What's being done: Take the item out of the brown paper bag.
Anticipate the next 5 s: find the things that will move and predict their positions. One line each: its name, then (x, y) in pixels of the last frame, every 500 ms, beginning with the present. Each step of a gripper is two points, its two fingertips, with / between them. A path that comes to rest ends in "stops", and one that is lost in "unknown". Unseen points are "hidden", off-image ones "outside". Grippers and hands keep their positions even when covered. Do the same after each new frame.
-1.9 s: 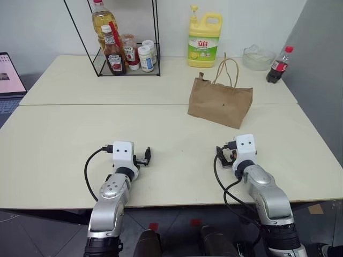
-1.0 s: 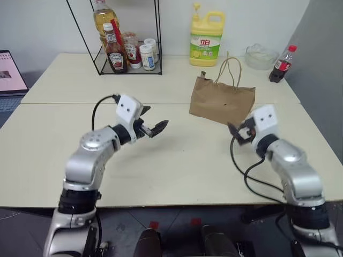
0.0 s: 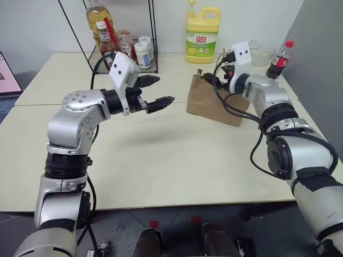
brown paper bag: (218, 100) (217, 100) (215, 100) (214, 100) (204, 97) (176, 97) (163, 96) (152, 98) (149, 100) (150, 98) (145, 103)
left gripper: (160, 79)/(175, 99) (155, 79)/(170, 99) (150, 80)/(166, 99) (149, 78)/(166, 98) (146, 97)/(163, 115) (140, 111)/(159, 127) (136, 115)/(155, 130) (126, 118)/(148, 130) (120, 122)/(143, 132) (120, 124)/(143, 133) (118, 125)/(142, 134)
right gripper: (203, 75)/(228, 64) (201, 72)/(218, 65) (199, 69)/(208, 66) (201, 66)/(204, 65) (177, 57)/(179, 55) (150, 48)/(152, 46) (129, 45)/(130, 44) (114, 44)/(116, 42) (112, 44)/(114, 42) (110, 43)/(112, 41) (106, 47)/(107, 45)

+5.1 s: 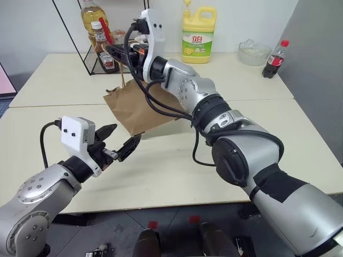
brown paper bag: (144, 105) (155, 115) (155, 115) (155, 115) (163, 114) (166, 114) (168, 113) (170, 113) (169, 114) (167, 131) (166, 148)
left gripper: (117, 125)/(141, 134) (122, 123)/(145, 133) (128, 122)/(149, 133) (130, 120)/(151, 131) (135, 119)/(155, 131) (139, 118)/(159, 130) (135, 113)/(154, 126) (130, 75)/(150, 90) (148, 80)/(158, 92) (144, 111)/(145, 128) (152, 138)/(151, 162)
right gripper: (105, 48)/(107, 47) (121, 87)/(122, 85) (117, 92)/(119, 90) (119, 89)/(122, 83) (144, 97)/(146, 87) (159, 103)/(167, 81) (190, 108)/(199, 87) (202, 120)/(219, 107) (213, 126)/(236, 118) (216, 127)/(239, 119) (219, 136)/(238, 124)

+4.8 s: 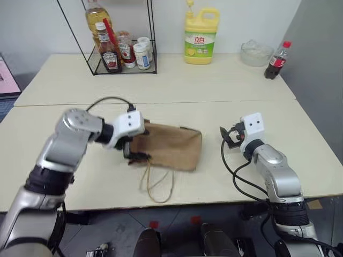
brown paper bag: (166, 147) (166, 148) (166, 149) (167, 150) (167, 149) (172, 136) (173, 135) (174, 135) (176, 134) (178, 132) (177, 126)
left gripper: (150, 132)/(151, 157) (156, 145)/(150, 170) (163, 159)/(149, 184) (169, 165)/(156, 180) (174, 158)/(173, 161) (180, 130)/(179, 132) (180, 129)/(180, 131) (180, 118)/(180, 119) (180, 107)/(179, 108) (179, 95)/(179, 97) (177, 75)/(177, 77)
right gripper: (220, 127)/(242, 118) (217, 149)/(232, 133) (214, 170)/(222, 148) (212, 187)/(213, 160) (210, 198)/(205, 169) (188, 183)/(182, 160) (170, 181)/(166, 164) (173, 176)/(173, 175) (178, 175)/(178, 174) (183, 174)/(184, 173) (185, 175)/(186, 173)

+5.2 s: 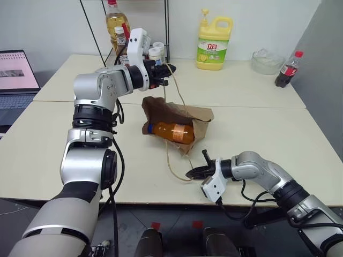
brown paper bag: (177, 124) (176, 126) (175, 125) (175, 125) (178, 124) (180, 124) (178, 123) (177, 122) (183, 123) (180, 121) (176, 133)
orange soda bottle with blue cap: (173, 132) (173, 132) (172, 132) (172, 131) (172, 132) (173, 132) (173, 132) (173, 131) (181, 131) (177, 121) (205, 58)
left gripper: (176, 67)/(176, 69) (178, 74)/(178, 76) (179, 75)/(179, 77) (179, 76)/(179, 77) (178, 77)/(178, 79) (179, 77)/(178, 79) (179, 77)/(179, 79) (180, 77)/(180, 79) (178, 77)/(178, 78) stops
right gripper: (185, 176)/(186, 173) (209, 199)/(201, 172) (170, 156)/(169, 145) (148, 131)/(151, 128) (166, 129)/(173, 125) (170, 130)/(180, 120) (171, 135)/(178, 118) (171, 140)/(176, 117) (181, 142)/(183, 118) (177, 133)/(183, 108) (196, 80)/(221, 57)

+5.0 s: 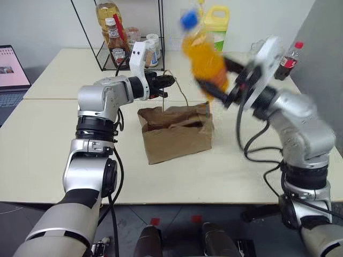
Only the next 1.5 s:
orange soda bottle with blue cap: (205, 58) (257, 110) (250, 124) (250, 126)
right gripper: (196, 80)/(221, 57) (250, 118)/(266, 104) (248, 133)/(262, 119) (244, 132)/(260, 116)

